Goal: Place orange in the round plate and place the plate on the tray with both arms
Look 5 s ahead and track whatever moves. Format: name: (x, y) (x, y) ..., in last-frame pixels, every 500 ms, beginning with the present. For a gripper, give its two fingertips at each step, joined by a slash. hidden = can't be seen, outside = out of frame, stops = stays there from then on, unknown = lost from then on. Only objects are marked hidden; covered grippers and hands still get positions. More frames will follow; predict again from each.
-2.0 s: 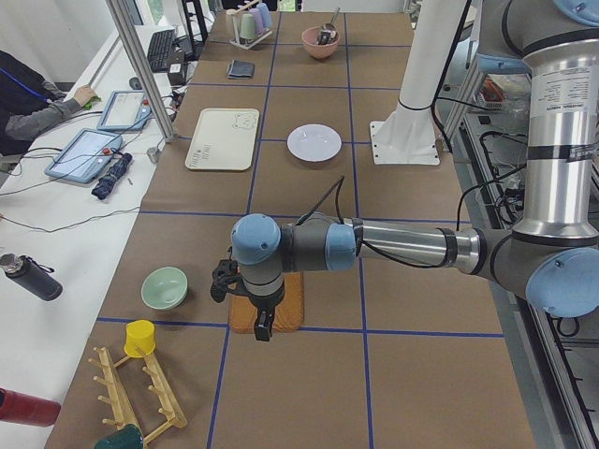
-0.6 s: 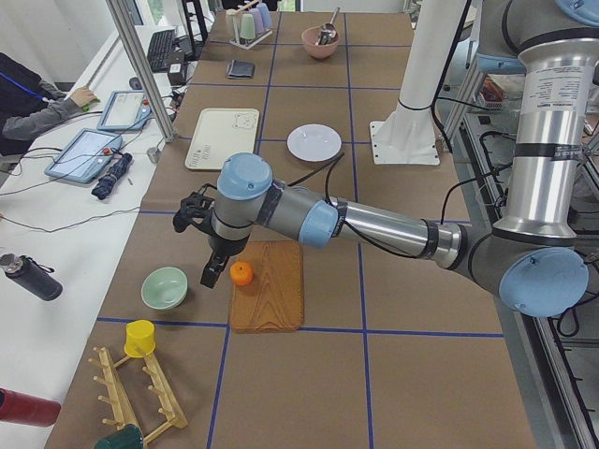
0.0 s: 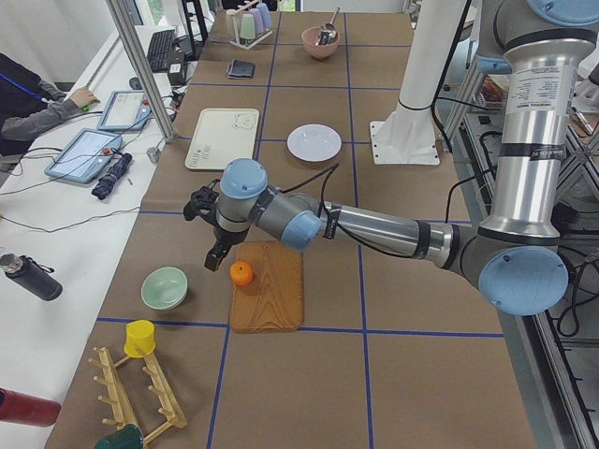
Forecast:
orange: (241, 273) (241, 273) (241, 273) (241, 273) (241, 273) (242, 241) (242, 207) (265, 157) (288, 133) (298, 136) (308, 138)
robot's left gripper: (214, 267)/(233, 241) (231, 265)/(242, 238) (238, 274)/(249, 250) (234, 282)/(245, 259) (236, 282)/(247, 260) (239, 275)/(247, 259) (238, 219)/(244, 203) (264, 166)/(265, 152) (294, 140)/(293, 128) (313, 145)/(312, 134) (316, 147)/(315, 136)
robot's right gripper: (274, 7)/outside (277, 33)/(277, 27) (286, 46)/(287, 39) (288, 48)/(289, 41) (288, 48)/(289, 41) (288, 49)/(288, 42) (287, 50)/(288, 43) (284, 51)/(289, 48) (279, 57)/(288, 58) stops

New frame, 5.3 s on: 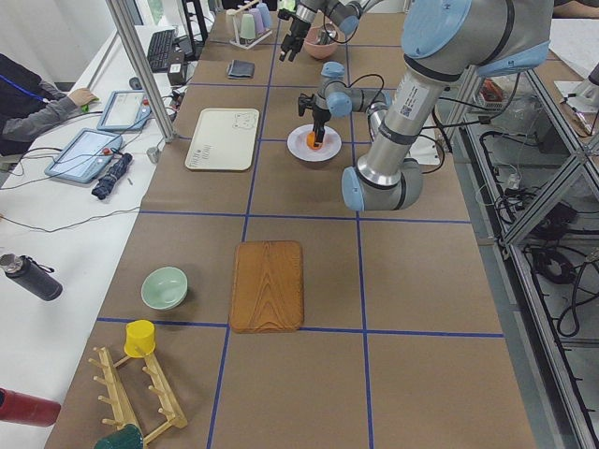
orange: (314, 140) hidden hidden hidden hidden (314, 140) (314, 140) (314, 140) (310, 141) (304, 141) (295, 139)
white round plate: (314, 142) (314, 142) (314, 142) (314, 142) (314, 142) (314, 142) (314, 142) (314, 142) (309, 143) (304, 143) (299, 139)
robot's left gripper: (315, 146)/(315, 133) (305, 136)/(307, 121) (265, 160)/(272, 144) (229, 198)/(242, 181) (208, 267)/(224, 241) (206, 332)/(224, 297) (211, 344)/(228, 307) (212, 345)/(229, 308) (212, 345)/(229, 308) (217, 347)/(233, 310) (227, 347)/(242, 309)
robot's right gripper: (281, 62)/(290, 62) (284, 66)/(292, 66) (295, 80)/(304, 81) (312, 95)/(321, 97) (321, 108)/(331, 111) (323, 119)/(333, 122) (323, 127)/(331, 128) (322, 131)/(329, 133) (321, 134)/(326, 135) (318, 130)/(319, 131) (311, 124)/(312, 124)

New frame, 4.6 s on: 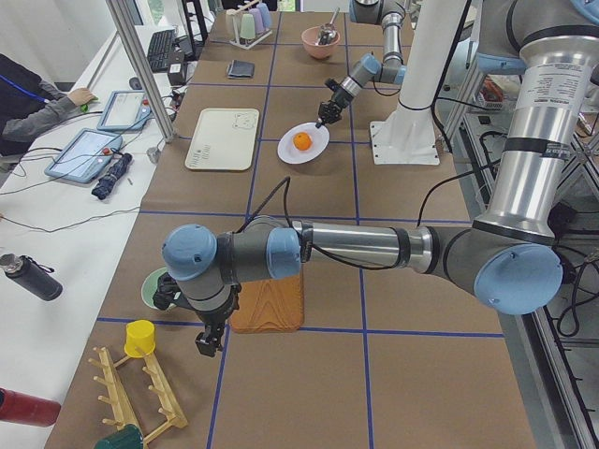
orange: (302, 141) (293, 138) (284, 136) (265, 133) (241, 131) (218, 129) stops
white round plate: (303, 143) (298, 137) (292, 132) (273, 129) (249, 128) (224, 127) (220, 130) (220, 133) stops
robot's left gripper: (219, 347)/(235, 310) (229, 346)/(243, 309) (240, 346)/(253, 308) (254, 337)/(262, 299) stops
robot's right gripper: (316, 129)/(317, 129) (310, 123)/(311, 124) (304, 116)/(304, 116) (289, 102)/(289, 102) (264, 102)/(265, 103) (240, 112)/(240, 112) (231, 115)/(232, 116) (236, 119)/(240, 123) (241, 115)/(253, 121) (246, 103)/(255, 96) (250, 59)/(252, 49)

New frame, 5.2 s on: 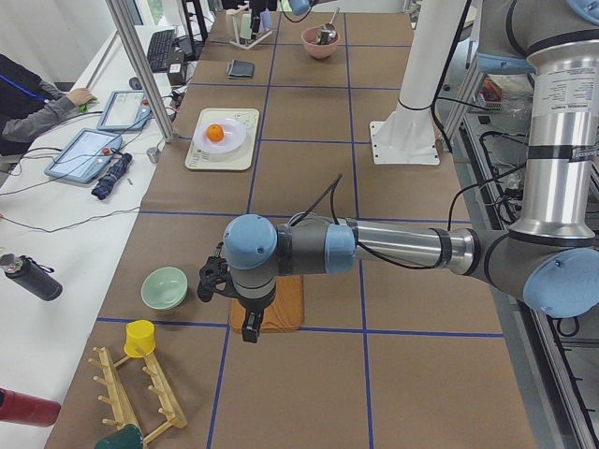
robot's left gripper: (254, 334)/(263, 297) (256, 335)/(265, 298) (273, 349)/(280, 312) (279, 355)/(284, 317) (282, 359)/(288, 322) (283, 354)/(289, 317) (284, 354)/(289, 317) (287, 355)/(291, 318) (290, 356)/(294, 319) stops
robot's right gripper: (253, 41)/(253, 32) (269, 8)/outside (291, 9)/outside (297, 12)/(294, 3) (297, 12)/(294, 4) (300, 12)/(296, 5) (300, 9)/(297, 2) stops

